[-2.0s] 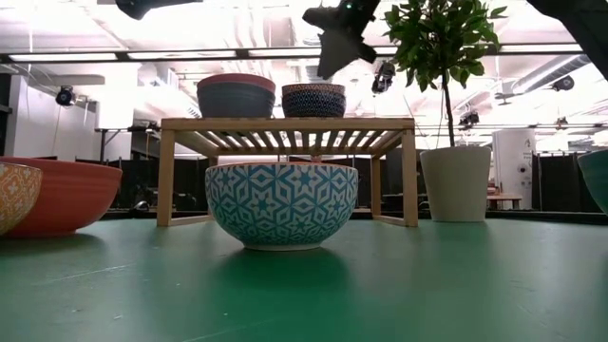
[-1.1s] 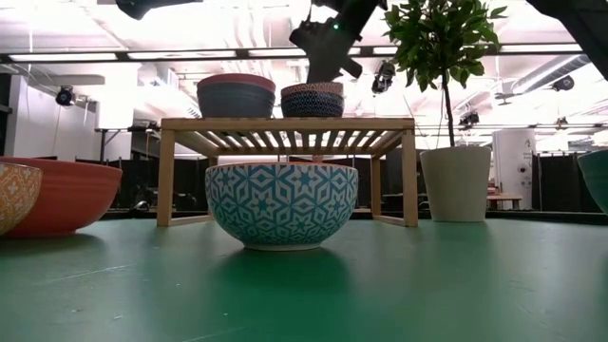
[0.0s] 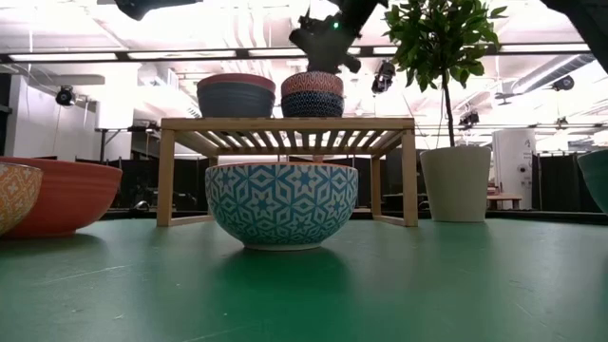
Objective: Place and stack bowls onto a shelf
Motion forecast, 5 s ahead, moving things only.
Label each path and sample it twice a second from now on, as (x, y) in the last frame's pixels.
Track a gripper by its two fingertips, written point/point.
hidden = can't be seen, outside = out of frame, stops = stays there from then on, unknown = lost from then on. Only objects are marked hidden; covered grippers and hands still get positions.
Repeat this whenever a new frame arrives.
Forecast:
plain red bowl: (43, 196) (43, 196) (43, 196) (43, 196) (43, 196) (43, 196) (43, 196) (46, 195) (85, 156) (138, 115) (184, 89)
robot's left gripper: outside outside outside (196, 0)/outside (205, 30)/(204, 21) (93, 122)/(97, 119) (88, 157)/(99, 155) (97, 188)/(106, 189) (107, 166)/(107, 166) outside (228, 17)/(228, 17)
robot's right gripper: (304, 87)/(304, 87) (290, 74)/(290, 74) (295, 81)/(295, 81) (312, 31)/(312, 31) (362, 26)/(362, 26) (384, 32)/(384, 32) (383, 35)/(383, 35) (383, 34)/(383, 34) (384, 37)/(384, 37) stops

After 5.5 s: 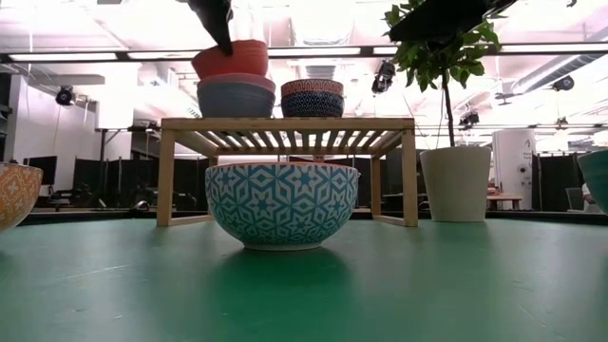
plain red bowl: (231, 64) (236, 81) stops
light blue patterned bowl: (281, 205) (281, 205) (281, 205) (281, 205) (281, 205) (281, 205) (281, 205) (290, 206) (286, 84) (289, 22) (300, 49)
robot's left gripper: (230, 55)/(230, 55) (235, 72)/(235, 71) (229, 51)/(230, 49) (231, 17)/(226, 9) (207, 22)/(194, 12) (190, 10)/outside stops
robot's right gripper: (385, 39)/(385, 39) (385, 39)/(385, 39) (385, 40)/(385, 40) (367, 95)/(367, 95) (312, 88)/(312, 88) (281, 144)/(284, 147) (283, 182)/(286, 184) (287, 200)/(287, 200) (277, 57)/(277, 57) (311, 33)/(311, 34) (328, 73)/(329, 73)

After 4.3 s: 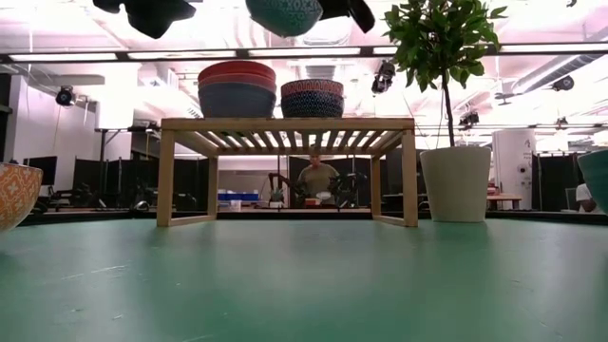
light blue patterned bowl: (284, 11) (295, 38) (307, 65) (313, 84) (312, 89) (312, 85) (312, 82) (312, 81) (312, 84) (312, 89) (312, 90)
robot's right gripper: (295, 22)/(296, 22) (326, 59)/(326, 59) (329, 81)/(329, 81) (327, 82)/(331, 83) (318, 61)/(325, 64) (309, 82)/(310, 82) (307, 74)/(307, 74) (296, 76)/(296, 76) (296, 84)/(296, 84) stops

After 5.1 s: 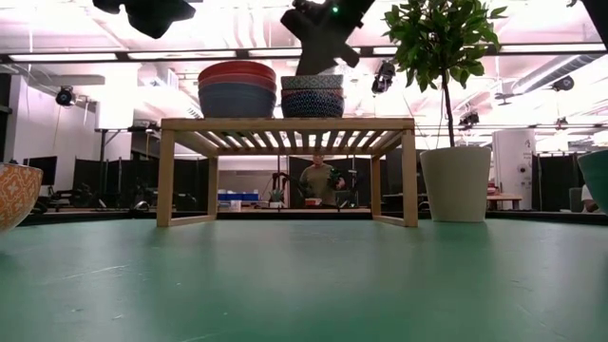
orange patterned bowl: (8, 199) (8, 199) (8, 199) (8, 199) (8, 199) (8, 199) (8, 199) (8, 199) (13, 196) (19, 193) (115, 78)
robot's left gripper: (192, 10)/outside (192, 10)/outside (191, 10)/outside (190, 13)/(177, 2) (190, 15)/(177, 4) (194, 19)/(184, 7) (186, 66)/(184, 50) (41, 110)/(24, 95) outside outside (54, 56)/(53, 55)
robot's right gripper: (295, 81)/(295, 81) (291, 66)/(291, 66) (293, 86)/(293, 86) (295, 68)/(295, 68) (297, 74)/(297, 74) (310, 13)/(310, 13) (355, 2)/(355, 2) (369, 30)/(369, 30) (369, 30)/(369, 30) (370, 32)/(370, 32) (386, 41)/(386, 41)

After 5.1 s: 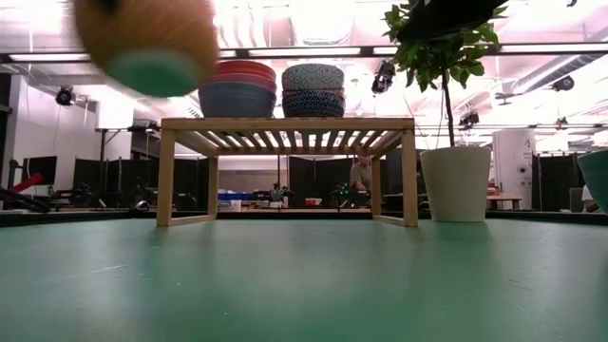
orange patterned bowl: (146, 40) (295, 3) (307, 39) (308, 56) (309, 63) (309, 64) (310, 65) (310, 66) (310, 69) stops
robot's left gripper: (119, 22)/(118, 21) outside (309, 31)/(309, 31) (310, 58)/(310, 58) (308, 57)/(308, 56) (295, 26)/(294, 20) (278, 31)/(275, 26) (264, 56)/(264, 55) (262, 63)/(261, 62) (264, 77)/(264, 77) (259, 82)/(259, 82)
robot's right gripper: (391, 41)/(391, 41) (411, 47)/(411, 47) (420, 52)/(420, 52) (420, 55)/(420, 55) (420, 55)/(420, 55) (409, 44)/(408, 44) (367, 23)/(367, 23) (324, 45)/(324, 45) (312, 71)/(312, 71) (340, 53)/(340, 53) (329, 37)/(329, 37)

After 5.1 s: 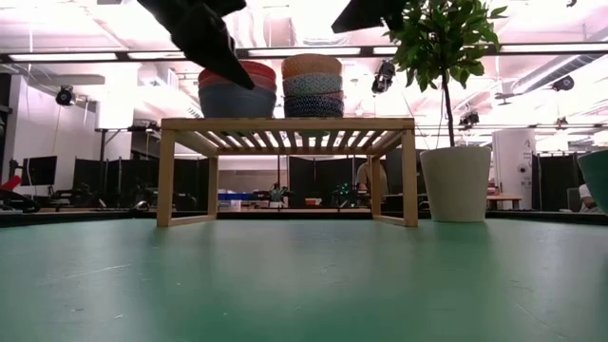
dark teal bowl: (599, 181) (599, 181) (599, 181) (599, 181) (599, 181) (575, 173) (342, 36) (272, 13) (263, 22) (253, 41) (239, 61)
robot's left gripper: (253, 84)/(252, 83) (229, 19)/(222, 13) outside outside outside outside outside outside stops
robot's right gripper: (329, 32)/(329, 32) (400, 48)/(400, 48) (522, 92)/(524, 93) (572, 107)/(592, 111) outside (591, 161)/(592, 161) outside outside (251, 4)/(251, 4) (255, 15)/(255, 15) (245, 29)/(250, 29)

